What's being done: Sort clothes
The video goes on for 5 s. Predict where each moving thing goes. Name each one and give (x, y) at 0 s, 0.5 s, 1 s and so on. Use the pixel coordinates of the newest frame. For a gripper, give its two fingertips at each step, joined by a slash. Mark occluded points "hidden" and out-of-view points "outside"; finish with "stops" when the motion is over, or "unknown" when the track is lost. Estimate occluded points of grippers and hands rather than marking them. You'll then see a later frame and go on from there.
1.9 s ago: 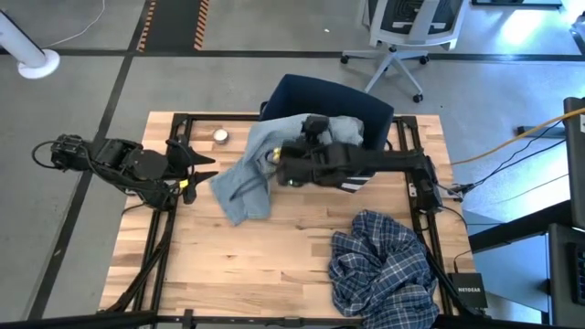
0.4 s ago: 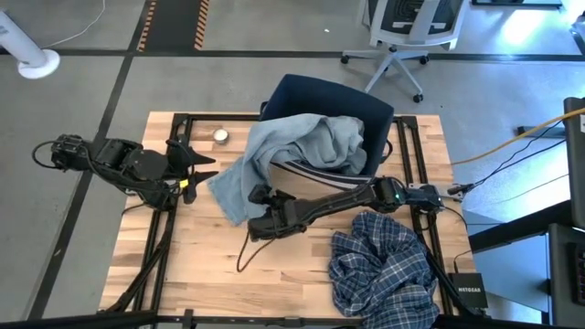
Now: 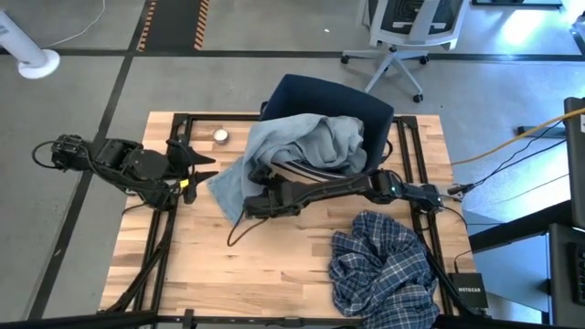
light blue garment: (278, 158) (278, 158) (287, 154) (300, 144) (314, 135) (325, 130) (327, 140) stops
robot's right gripper: (277, 174)/(265, 166) (264, 166)/(262, 163) (272, 128)/(272, 128) (329, 77)/(329, 77) (351, 78)/(351, 77) (326, 120)/(326, 119) (314, 135)/(318, 126) (298, 149)/(302, 132) (316, 249)/(313, 231) (358, 291)/(356, 273) (379, 291)/(378, 274)

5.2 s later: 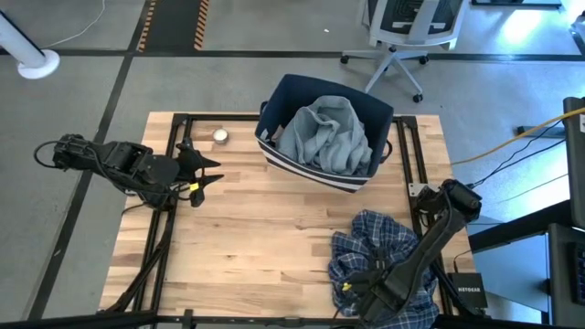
blue plaid shirt: (383, 271) (381, 271) (367, 267) (352, 267) (336, 267) (309, 262) (290, 224) (289, 164) (302, 151) (313, 167) (313, 169)
robot's right gripper: (377, 290)/(376, 274) (366, 272)/(366, 257) (351, 265)/(352, 251) (338, 257)/(338, 255) (319, 262)/(319, 261) (292, 254)/(292, 253) (292, 203)/(293, 202) (301, 119)/(302, 118) (327, 66)/(327, 65) (328, 121)/(330, 116) (322, 122)/(329, 106)

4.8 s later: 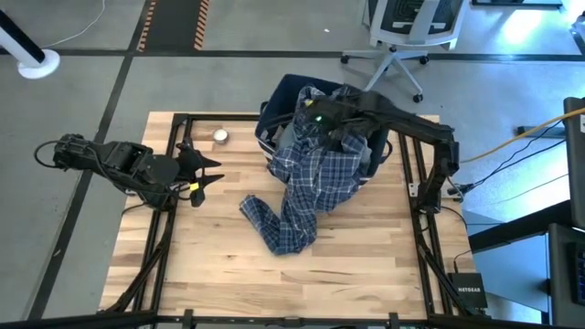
blue plaid shirt: (313, 169) (313, 169) (313, 168) (312, 168) (311, 167) (306, 159) (311, 135) (316, 139) (317, 142) (319, 140) (321, 138)
robot's right gripper: (329, 123)/(334, 109) (315, 157)/(317, 138) (330, 238)/(329, 220) (330, 241)/(331, 226) (304, 221)/(305, 207) (276, 182)/(281, 167) (321, 84)/(336, 68) (330, 125)/(337, 110) (327, 127)/(336, 110) (304, 201)/(304, 183) (303, 209)/(298, 197)

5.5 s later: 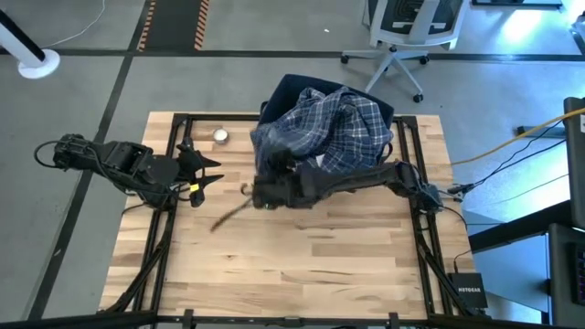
robot's right gripper: (272, 168)/(271, 154) (309, 110)/(318, 95) (307, 127)/(313, 111) (300, 198)/(298, 181) (317, 202)/(313, 189) (311, 142)/(316, 126) (320, 129)/(328, 116) (314, 149)/(320, 136) (309, 135)/(315, 118) (323, 186)/(324, 168) (330, 209)/(332, 191)

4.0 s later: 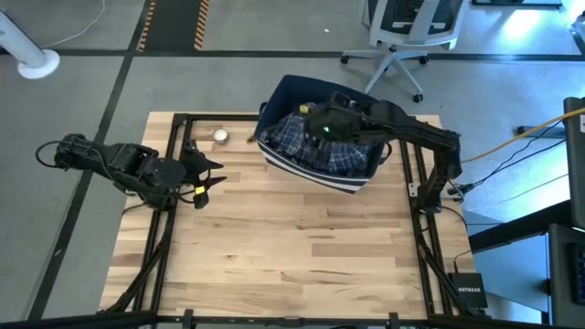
robot's left gripper: (224, 167)/(227, 177) (225, 172)/(227, 182) (227, 171)/(228, 182) (218, 181)/(217, 189) (201, 177)/(201, 181) (208, 206)/(206, 209) (211, 209)/(209, 213) (223, 203)/(222, 207) (225, 196)/(224, 199) stops
robot's right gripper: (309, 135)/(315, 118) (323, 186)/(324, 168) (330, 209)/(332, 191) (336, 216)/(336, 212) (341, 207)/(342, 200) (344, 214)/(344, 206) (344, 211)/(344, 202) (343, 213)/(343, 205) (340, 214)/(339, 205) (354, 212)/(353, 203) (362, 210)/(361, 202)

